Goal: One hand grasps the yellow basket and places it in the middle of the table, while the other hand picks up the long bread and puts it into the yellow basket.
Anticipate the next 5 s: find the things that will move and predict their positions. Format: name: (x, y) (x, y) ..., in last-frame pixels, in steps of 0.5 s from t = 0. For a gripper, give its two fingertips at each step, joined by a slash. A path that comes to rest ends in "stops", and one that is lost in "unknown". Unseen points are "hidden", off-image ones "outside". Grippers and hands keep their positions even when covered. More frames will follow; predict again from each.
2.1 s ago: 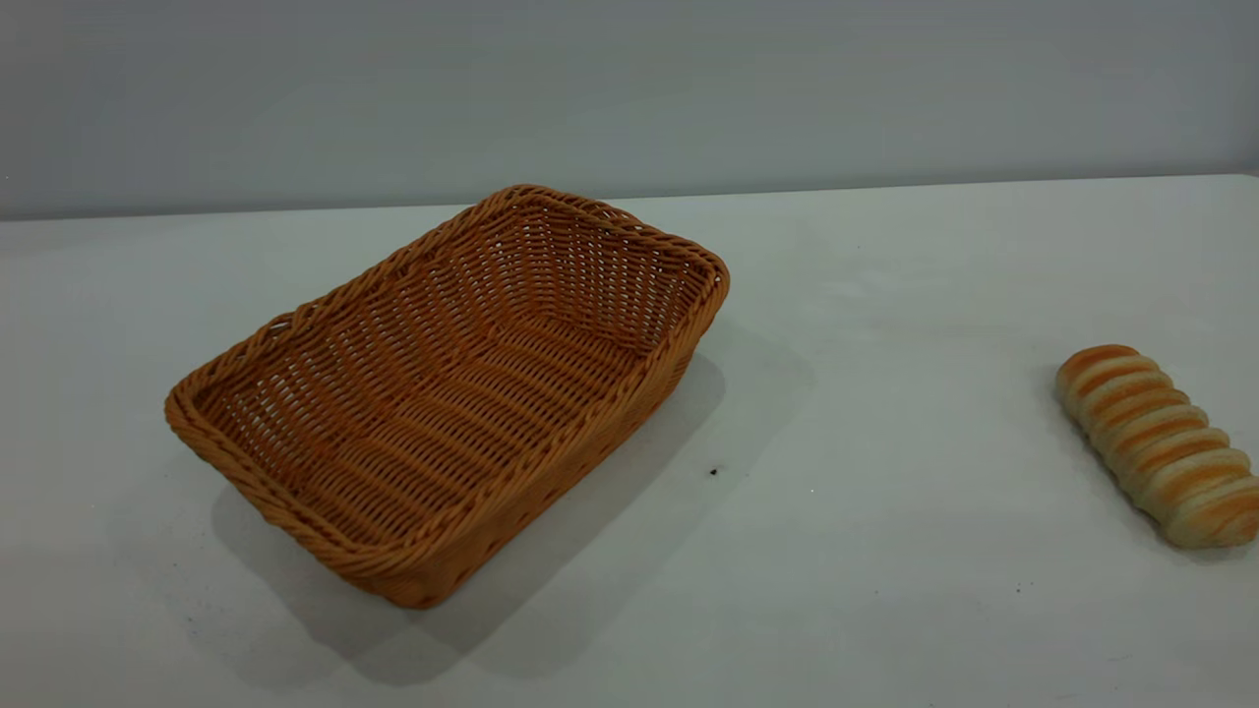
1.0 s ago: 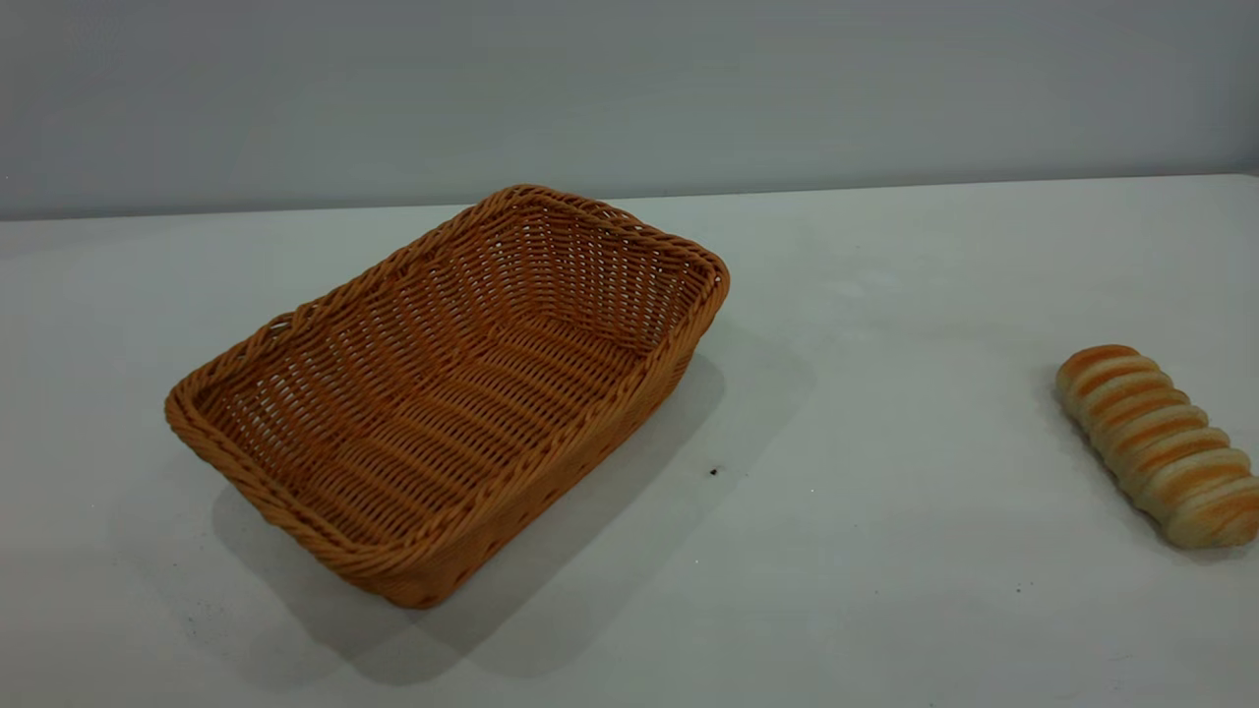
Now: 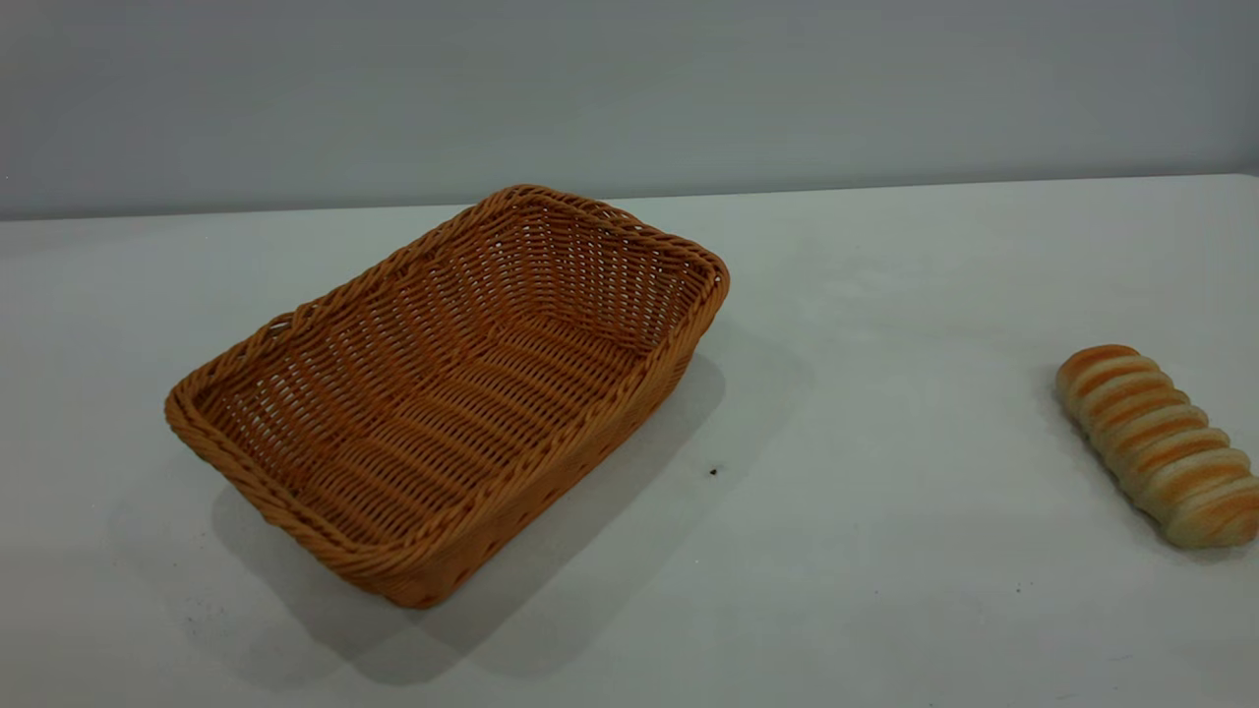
woven wicker basket: (450, 393) (450, 393) (450, 393) (450, 393) (450, 393) (450, 393) (450, 393) (460, 388) (507, 385) (571, 384) (610, 376)
robot's left gripper: outside outside outside outside (8, 464)/(125, 409) (134, 436)/(236, 383) (161, 490)/(260, 439) (214, 506)/(304, 460) (291, 464)/(324, 445) (317, 423)/(333, 415) (363, 359)/(378, 351)

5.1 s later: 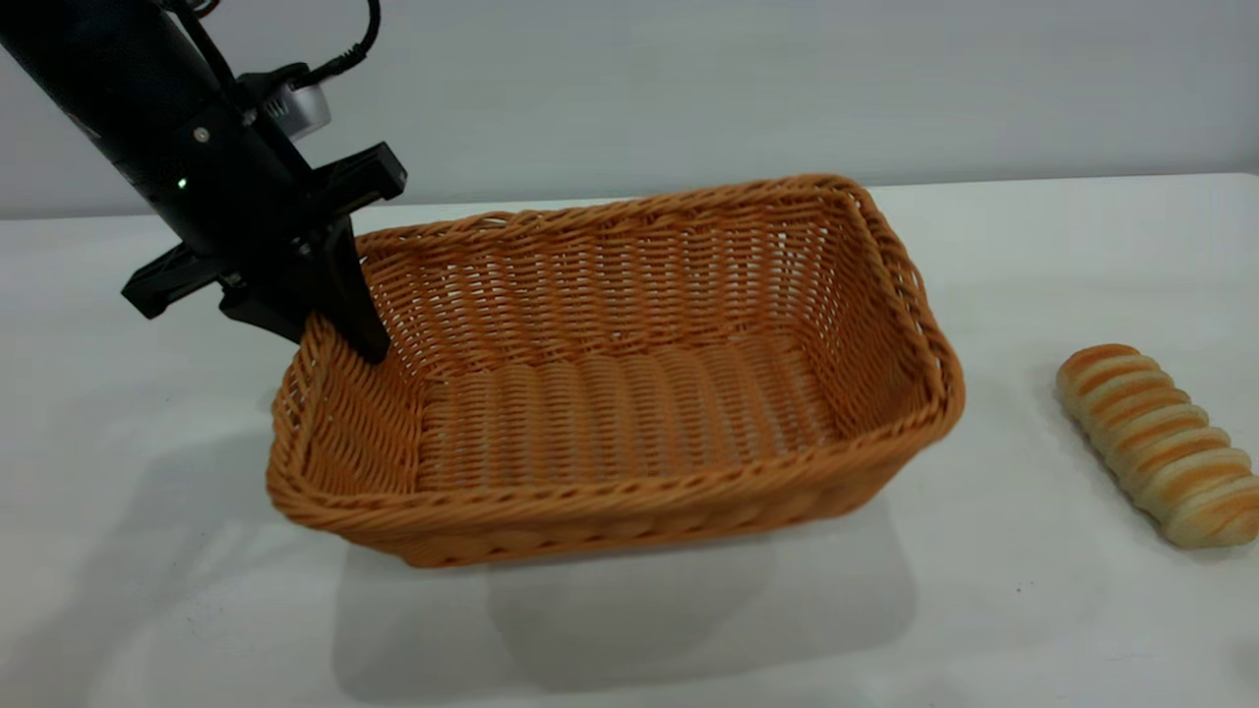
woven wicker basket: (614, 374) (621, 437) (629, 487) stops
long ridged bread: (1161, 444) (1161, 444) (1161, 444) (1161, 444) (1161, 444) (1161, 444) (1166, 444) (1184, 441) (1145, 304) (1090, 134) (828, 209)
robot's left gripper: (362, 361)/(377, 354) (392, 410)/(407, 406) (388, 438)/(435, 426) (369, 443)/(457, 420) (331, 405)/(409, 400) (285, 184)/(369, 177) (199, 10)/outside outside outside outside outside
robot's right gripper: outside outside outside (1239, 284)/outside (1161, 360)/outside (1123, 413)/(1217, 394) (1125, 462)/(1213, 441) (1182, 454)/(1201, 451) (1221, 366)/(1231, 364) (1111, 124)/(1121, 121) (806, 193)/(815, 188)

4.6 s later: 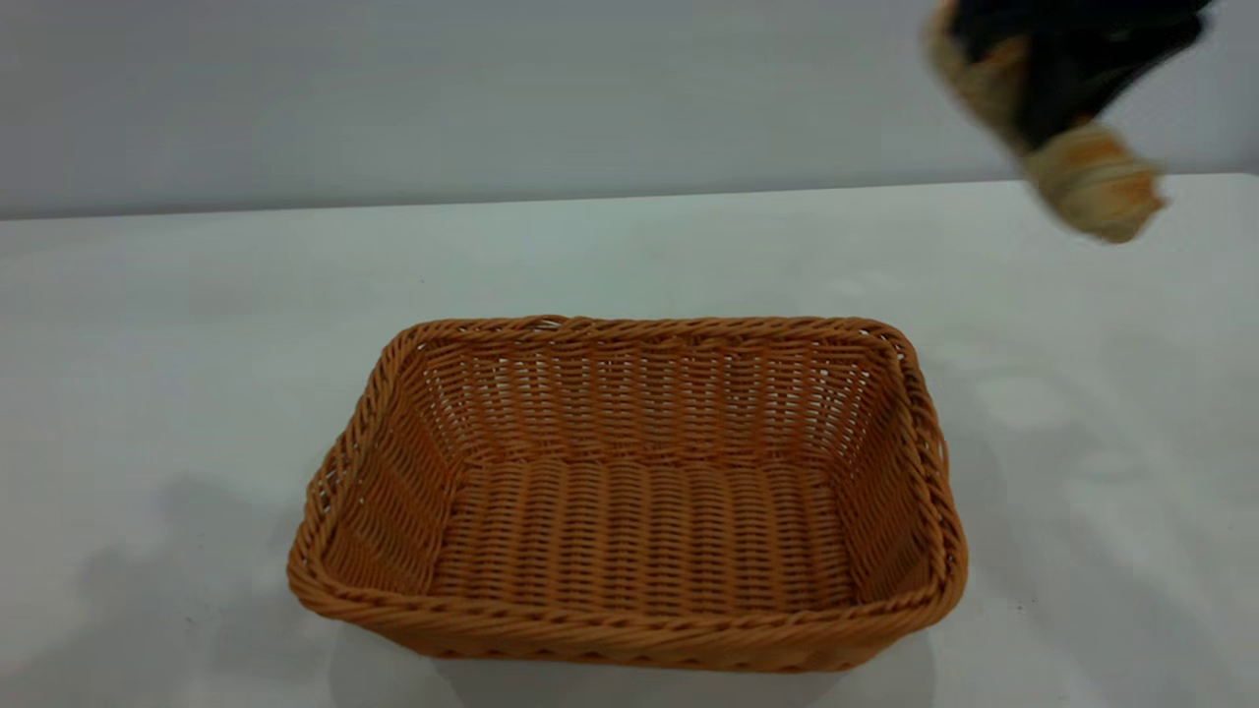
long ridged bread: (1041, 122) (746, 243) (698, 405) (731, 454) (763, 503) stops
robot's right gripper: (1020, 134)/(1030, 131) (742, 253)/(750, 247) (700, 415)/(708, 409) (684, 461)/(721, 424) (695, 405)/(745, 351) (800, 65)/(872, 5) outside outside outside outside outside

